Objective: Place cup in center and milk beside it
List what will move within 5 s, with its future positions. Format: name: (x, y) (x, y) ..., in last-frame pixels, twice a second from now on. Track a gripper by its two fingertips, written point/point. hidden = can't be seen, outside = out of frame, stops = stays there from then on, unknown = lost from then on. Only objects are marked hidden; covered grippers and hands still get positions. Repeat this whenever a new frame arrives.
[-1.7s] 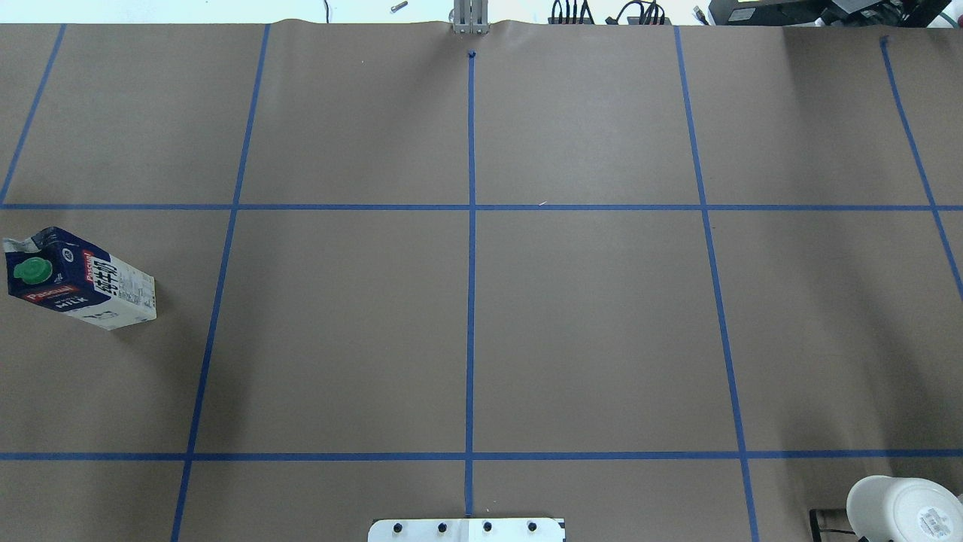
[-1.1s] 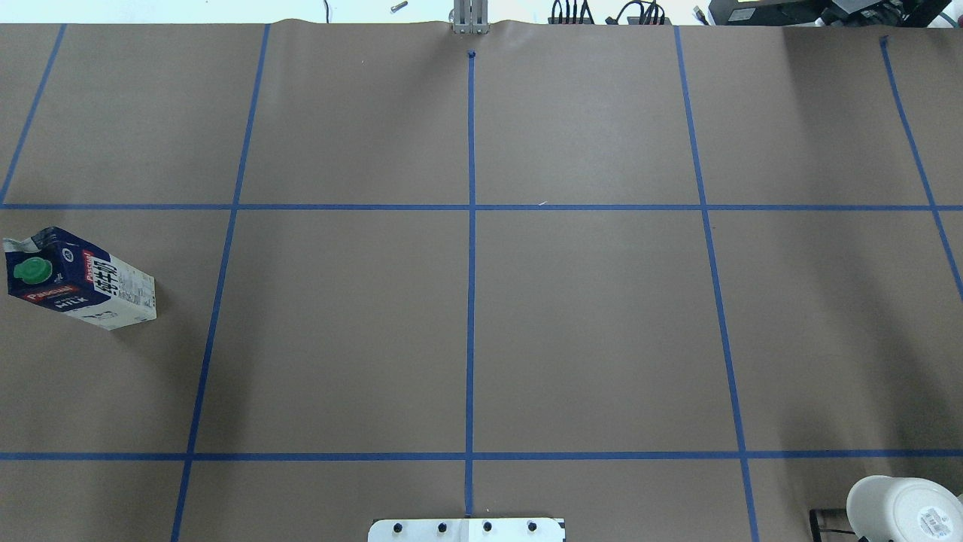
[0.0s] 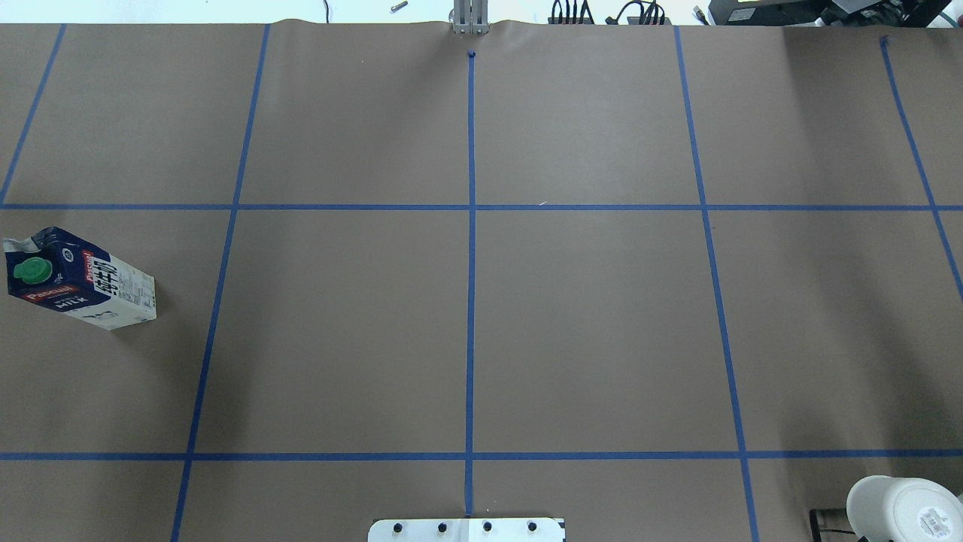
white mug with handle: hidden hidden hidden hidden hidden hidden hidden hidden hidden (948, 208) (801, 176)
robot's right gripper: outside outside outside outside outside outside outside outside outside outside (837, 160)/(839, 158)

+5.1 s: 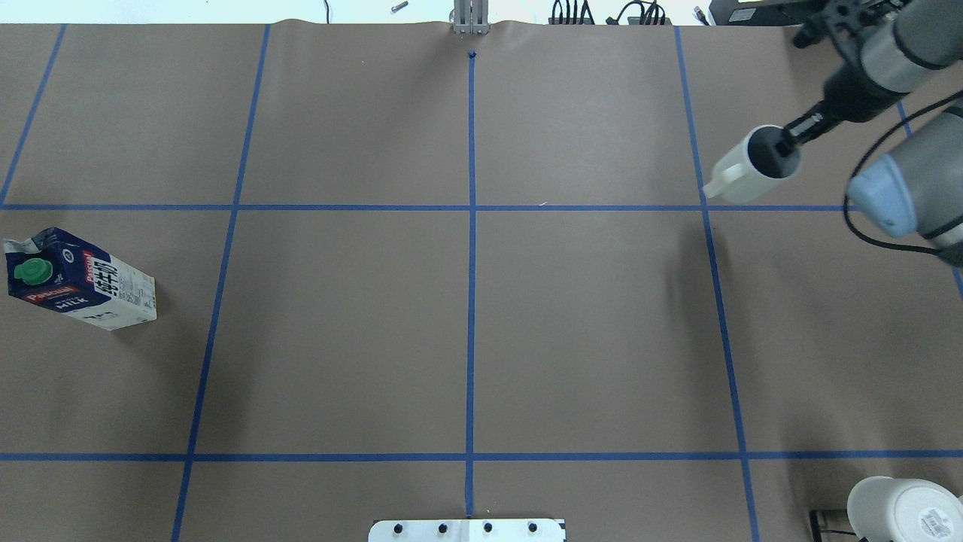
white mug with handle: (752, 166) (596, 194) (501, 208) (477, 209) stops
robot's left gripper: outside outside outside outside outside outside outside outside/(53, 196) (7, 252)/(71, 236) (16, 252)/(80, 237) (22, 249)/(86, 234)
robot's right gripper: (784, 153)/(786, 151) (601, 177)/(603, 176) (526, 189)/(528, 187) (498, 184)/(501, 183) (497, 189)/(499, 187) (485, 193)/(506, 180) (502, 151)/(547, 128) (601, 144)/(647, 123) (633, 154)/(679, 134) (643, 157)/(690, 135) (647, 161)/(693, 139)

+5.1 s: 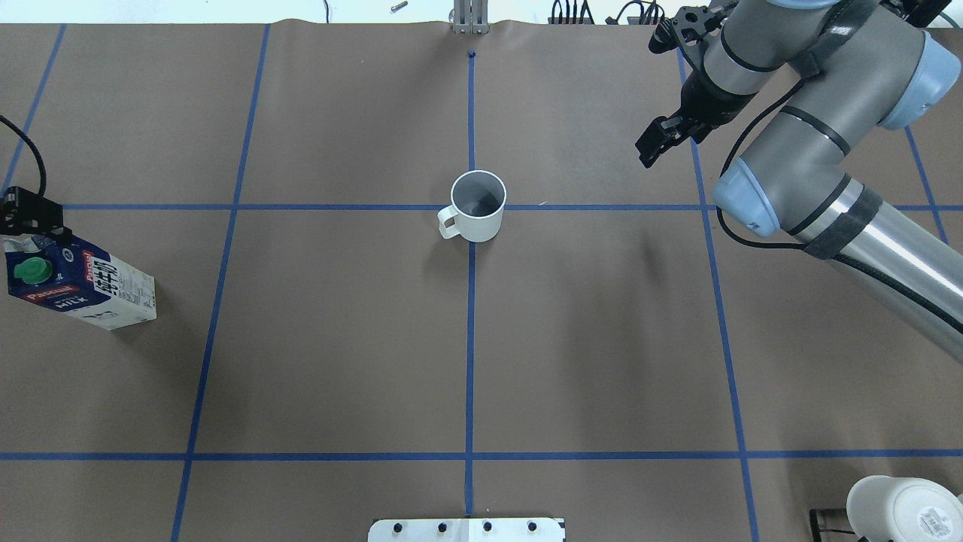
blue and white milk carton: (81, 280) (81, 280) (81, 280) (109, 258) (169, 210) (256, 183) (352, 164) (429, 149) stops
robot's left gripper: (24, 249)/(88, 233) (40, 256)/(103, 242) (45, 265)/(107, 254) (62, 263)/(104, 255) (127, 205)/(166, 198) (304, 117)/(342, 116) (402, 118)/(437, 121) (414, 133)/(451, 137) (392, 113)/(450, 118) (230, 130)/(294, 137) outside/(50, 165)
robot's right gripper: (647, 161)/(694, 140) (647, 163)/(694, 142) (645, 164)/(692, 143) (644, 164)/(691, 142) (672, 167)/(720, 145) (786, 183)/(840, 165) (834, 190)/(892, 175) (836, 191)/(895, 176) (836, 190)/(894, 176) (861, 180)/(921, 168) (935, 158)/outside

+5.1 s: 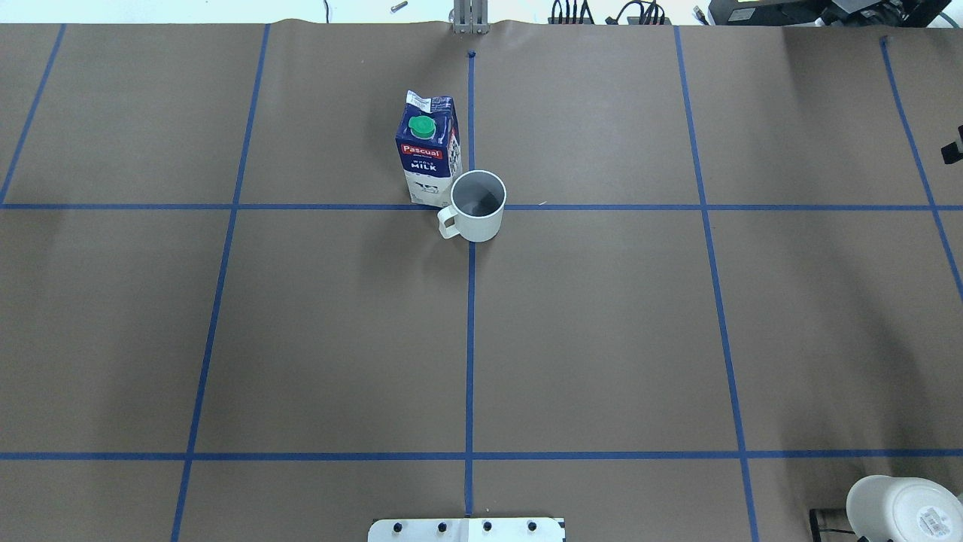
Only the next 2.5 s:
robot's left gripper: outside/(14, 165) outside outside outside stops
robot's right gripper: (949, 158)/outside outside outside outside (960, 202)/outside (956, 200)/outside

